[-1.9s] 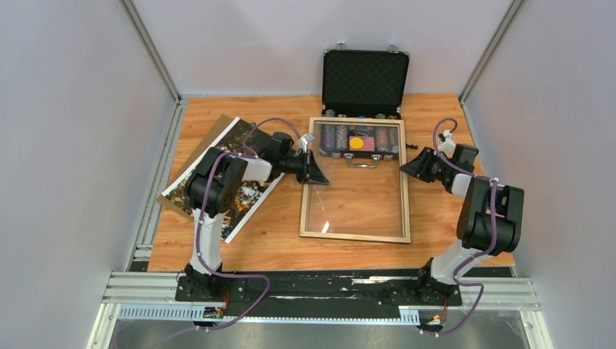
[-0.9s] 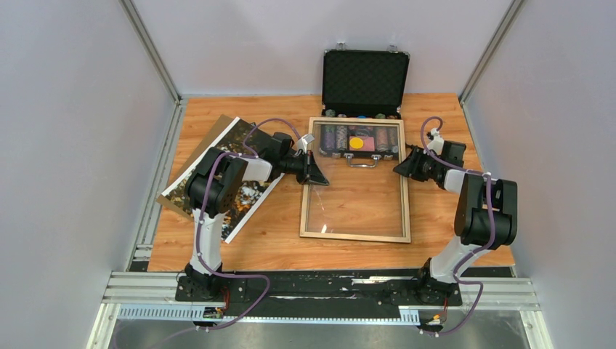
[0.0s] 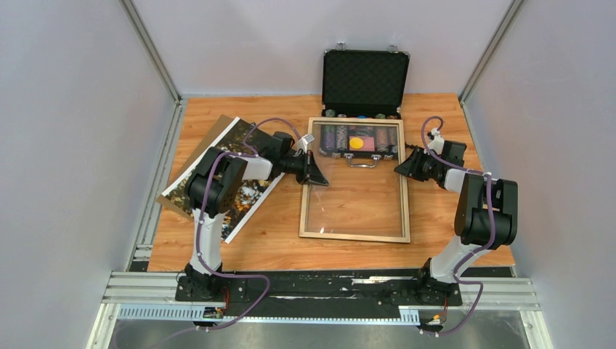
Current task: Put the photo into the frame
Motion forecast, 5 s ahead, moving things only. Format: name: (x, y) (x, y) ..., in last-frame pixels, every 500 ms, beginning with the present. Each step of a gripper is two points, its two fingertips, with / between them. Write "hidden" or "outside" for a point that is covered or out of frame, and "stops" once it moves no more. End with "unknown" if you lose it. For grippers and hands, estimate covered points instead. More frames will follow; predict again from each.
robot's right gripper: (395, 169)/(399, 170) (393, 169)/(400, 171) (392, 168)/(403, 171) (398, 151)/(412, 153) (359, 144)/(372, 138) (341, 158)/(353, 150) (339, 157)/(351, 149) (340, 163)/(352, 155) stops

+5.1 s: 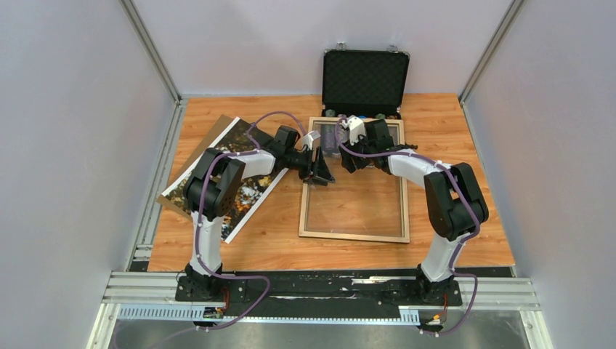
robot's left gripper: (326, 183)/(334, 180) (325, 182)/(338, 178) (323, 181)/(337, 178) (320, 180)/(335, 178) (315, 181)/(332, 178) (310, 184)/(328, 179) (303, 181)/(323, 178) (295, 175)/(316, 174) (292, 171)/(313, 171) (284, 164)/(305, 164) (287, 169)/(306, 167)
robot's right gripper: (342, 165)/(354, 157) (343, 164)/(354, 156) (343, 164)/(354, 156) (344, 164)/(355, 157) (344, 165)/(355, 157) (344, 165)/(355, 157) (344, 164)/(355, 157) (345, 165)/(355, 157) (344, 165)/(357, 156) (356, 146)/(375, 135) (389, 150)/(410, 147)

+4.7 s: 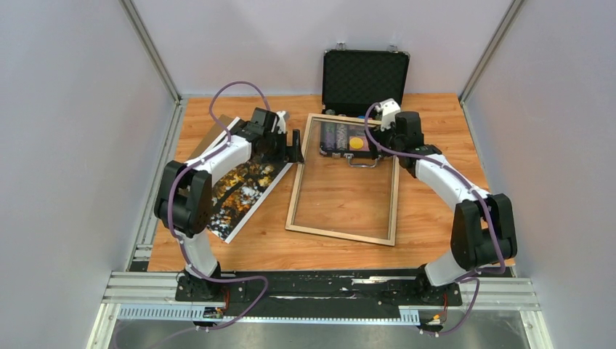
robot's left gripper: (282, 162)/(304, 162) (292, 171)/(309, 170) (298, 174)/(311, 172) (302, 181)/(313, 178) (307, 184)/(318, 183) (306, 184)/(319, 182) (303, 178)/(320, 176) (291, 155)/(311, 157) (235, 136)/(259, 137) (193, 158)/(218, 155) (188, 170)/(211, 168)
robot's right gripper: (370, 147)/(392, 139) (393, 155)/(413, 153) (394, 165)/(404, 165) (397, 165)/(407, 165) (399, 164)/(413, 165) (398, 159)/(415, 160) (397, 153)/(415, 152) (383, 147)/(401, 144) (331, 137)/(349, 124) (280, 156)/(293, 137) (270, 176)/(281, 158)

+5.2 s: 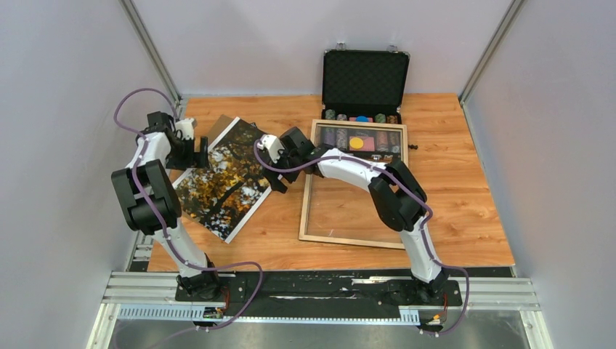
brown backing board: (223, 175) (223, 175) (223, 175) (223, 175) (223, 175) (223, 175) (226, 177) (231, 178) (234, 179) stops
robot's left gripper: (186, 169)/(208, 168) (184, 164)/(205, 164) (189, 166)/(209, 165) (192, 167)/(212, 166) (191, 157)/(211, 155) (197, 156)/(217, 155) (200, 159)/(219, 158) (203, 163)/(222, 162) (205, 166)/(223, 165) stops
robot's right gripper: (274, 188)/(285, 170) (278, 195)/(289, 178) (278, 193)/(291, 179) (274, 191)/(291, 184) (272, 188)/(288, 185) (272, 186)/(287, 185) (271, 185)/(285, 185) (272, 183)/(284, 184) (276, 180)/(287, 183) (280, 178)/(288, 181) (285, 177)/(286, 178)

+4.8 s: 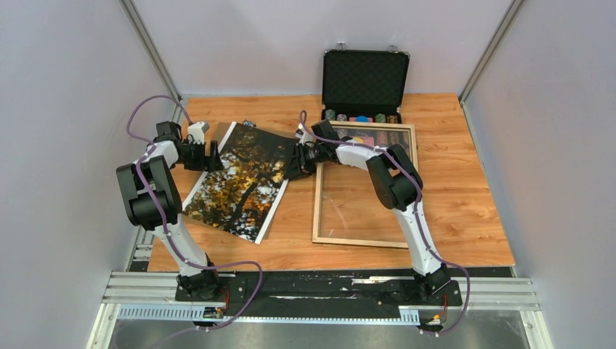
autumn tree photo with white back: (243, 179) (243, 179) (248, 177) (256, 172) (260, 169) (261, 169) (262, 169) (263, 170) (265, 169) (268, 166) (271, 163)
robot's left gripper: (207, 167)/(225, 169) (207, 169)/(225, 170) (200, 157)/(221, 157) (238, 142)/(262, 151) (276, 144)/(300, 155) (286, 156)/(310, 167) (285, 161)/(307, 175) (287, 160)/(304, 173) (292, 161)/(300, 168) (294, 161)/(296, 163) (293, 159)/(293, 159)
robot's right gripper: (284, 178)/(287, 179) (284, 176)/(285, 176) (285, 165)/(285, 165) (294, 155)/(294, 156) (296, 150)/(296, 151) (297, 150)/(297, 151) (298, 151)/(298, 151) (299, 152)/(299, 152) (301, 150)/(301, 151) (301, 149)/(302, 150) (300, 142)/(308, 148)

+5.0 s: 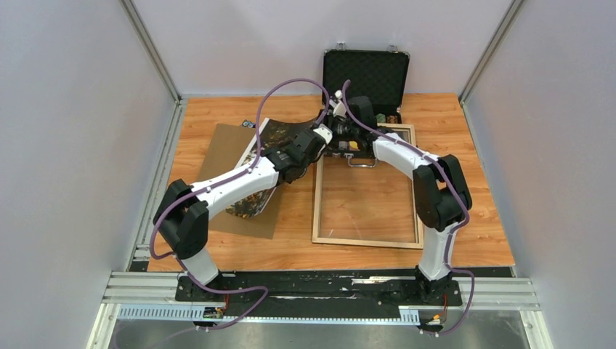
autumn tree photo with white back: (271, 163) (273, 152) (290, 129) (311, 113) (318, 131) (319, 140) (333, 143) (338, 176) (334, 178) (338, 175) (343, 173)
robot's left gripper: (293, 159)/(293, 159) (291, 147)/(291, 147) (295, 122)/(295, 122) (306, 102)/(306, 102) (319, 112)/(319, 112) (318, 114)/(318, 114) (332, 111)/(332, 111) (324, 152)/(324, 152) (308, 157)/(308, 157) (304, 159)/(304, 159) (313, 157)/(313, 157)
robot's right gripper: (300, 141)/(308, 147) (322, 122)/(333, 129) (359, 108)/(370, 113) (364, 135)/(370, 136) (362, 140)/(367, 136) (361, 145)/(366, 142) (394, 134)/(402, 137) (407, 133)/(415, 137) (406, 136)/(415, 141) stops

